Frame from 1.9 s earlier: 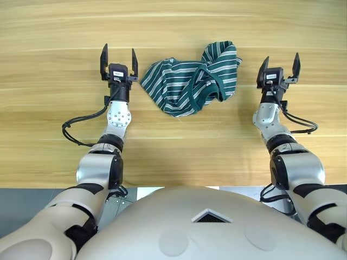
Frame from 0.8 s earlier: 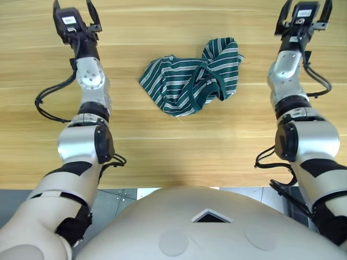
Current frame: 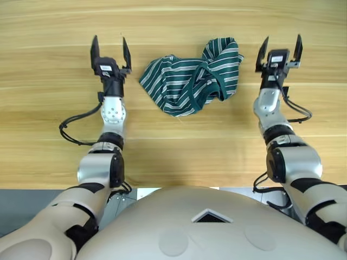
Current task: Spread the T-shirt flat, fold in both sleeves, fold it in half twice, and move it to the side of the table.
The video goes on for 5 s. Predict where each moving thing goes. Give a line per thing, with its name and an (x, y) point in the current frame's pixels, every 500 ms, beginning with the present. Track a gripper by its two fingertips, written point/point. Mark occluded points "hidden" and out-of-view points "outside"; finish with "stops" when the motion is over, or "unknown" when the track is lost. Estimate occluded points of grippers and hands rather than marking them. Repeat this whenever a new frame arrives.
green striped T-shirt: (194, 80) (194, 80) (194, 80) (194, 80) (194, 80) (193, 79) (192, 77) (186, 75) stops
left gripper: (96, 35)/(124, 37) (159, 87)/(180, 109) (163, 90)/(179, 110) (168, 92)/(178, 111) (172, 95)/(177, 111) (173, 95)/(175, 104) (166, 92)/(168, 96) (141, 80)/(143, 82) (140, 77)/(142, 79) (139, 75)/(141, 77) (138, 73)/(140, 75)
right gripper: (268, 36)/(299, 34) (254, 75)/(280, 56) (249, 78)/(274, 57) (245, 80)/(268, 59) (239, 84)/(259, 61) (238, 84)/(259, 62) (235, 88)/(255, 65) (222, 100)/(234, 78) (221, 98)/(229, 83) (220, 96)/(224, 87) (219, 95)/(220, 91)

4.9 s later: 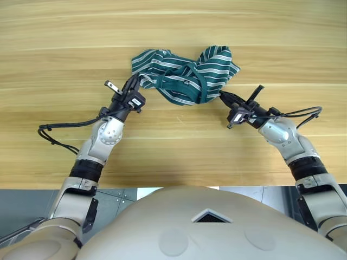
green striped T-shirt: (186, 75) hidden hidden hidden hidden (185, 76) (185, 81) (184, 87) (184, 89) (184, 89) (184, 93)
left gripper: (138, 73)/(140, 75) outside outside outside outside (119, 108)/(121, 112) (104, 87)/(114, 94) (85, 60)/(105, 72) (122, 64)/(135, 84) (155, 90)/(159, 114) (155, 60)/(163, 90)
right gripper: (219, 95)/(220, 91) outside outside outside outside (258, 94)/(260, 89) (260, 92)/(269, 81) (262, 90)/(281, 70) (231, 74)/(247, 54) (210, 62)/(221, 43) (212, 48)/(226, 28)

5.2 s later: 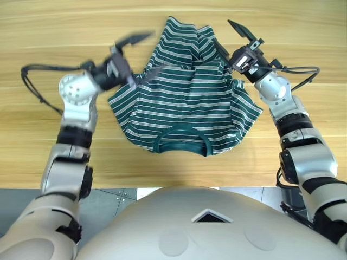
green striped T-shirt: (184, 94) (184, 94) (166, 93) (162, 94) (167, 101) (163, 105) (158, 106) (173, 96) (173, 96) (180, 90) (184, 89)
left gripper: (153, 32)/(164, 67) (161, 35)/(170, 57) (126, 41)/(140, 59) (114, 48)/(130, 63) (113, 58)/(130, 72) (107, 54)/(124, 69) (99, 21)/(121, 38) (55, 5)/(87, 16) (60, 29)/(89, 38) (75, 30)/(102, 39) (16, 71)/(41, 68)
right gripper: (213, 40)/(228, 20) (216, 31)/(232, 13) (220, 29)/(236, 11) (209, 62)/(218, 48) (212, 79)/(221, 67) (205, 55)/(216, 39) (192, 46)/(199, 30) (213, 45)/(224, 33) (197, 42)/(205, 27) (201, 44)/(211, 32) (216, 9)/(245, 7)

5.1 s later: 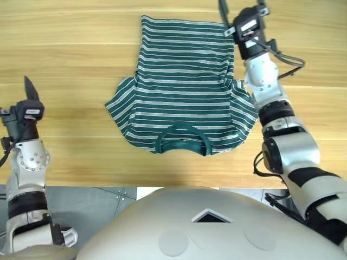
left gripper: (0, 81)/(25, 76) (102, 113)/(111, 129) (105, 96)/(112, 114) (106, 97)/(111, 111) (109, 99)/(110, 103) (121, 93)/(122, 96) (145, 89)/(147, 93) (156, 92)/(163, 101) (158, 94)/(167, 108) (158, 104)/(167, 120) (154, 107)/(165, 123)
right gripper: (219, 0)/(254, 0) (283, 0)/(324, 0) (288, 0)/(329, 0) (292, 0)/(333, 0) (297, 0)/(337, 0) (301, 0)/(341, 0) (302, 0)/(341, 0) (297, 8)/(333, 6) (291, 50)/(314, 37) (268, 96)/(279, 81) (256, 113)/(259, 99)

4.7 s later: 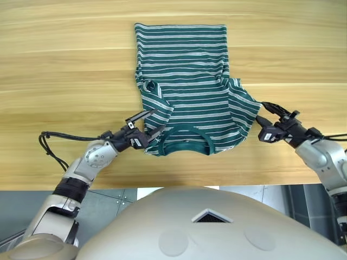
green striped T-shirt: (190, 90) (190, 90) (190, 90) (189, 89) (189, 89) (188, 89) (188, 89) (188, 89) (188, 89) (188, 89) (180, 104)
left gripper: (157, 110)/(165, 125) (152, 105)/(164, 122) (150, 100)/(163, 118) (142, 93)/(157, 111) (112, 79)/(130, 97) (82, 65)/(103, 83) (78, 69)/(97, 86) (113, 101)/(123, 115) (148, 132)/(148, 144) (155, 141)/(154, 145) (155, 167)/(155, 170)
right gripper: (255, 116)/(261, 102) (257, 110)/(258, 97) (250, 99)/(251, 92) (247, 88)/(249, 83) (256, 74)/(267, 64) (265, 60)/(284, 44) (266, 65)/(286, 47) (254, 99)/(265, 82) (242, 132)/(244, 118) (238, 137)/(238, 132) (238, 148)/(238, 144)

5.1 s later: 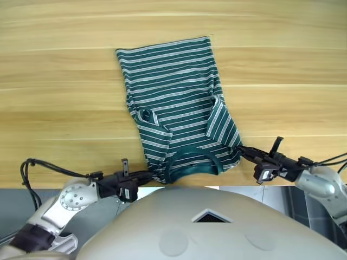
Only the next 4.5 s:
green striped T-shirt: (178, 108) (175, 95) (172, 83) (169, 70) (168, 67) (167, 67) (181, 76) (210, 113) (216, 117) (184, 95)
left gripper: (156, 173)/(155, 177) (143, 129)/(144, 132) (130, 85)/(132, 88) (118, 40)/(121, 44) (110, 38)/(120, 46) (82, 37)/(110, 45) (58, 28)/(92, 32) (98, 0)/(136, 16) (204, 102)/(201, 130) (157, 70)/(166, 98)
right gripper: (237, 151)/(237, 147) (227, 112)/(228, 108) (217, 73)/(218, 69) (207, 35)/(208, 30) (202, 34)/(210, 18) (156, 78)/(155, 62) (169, 89)/(170, 76) (214, 70)/(235, 42) (274, 0)/(320, 0) (242, 60)/(258, 40)

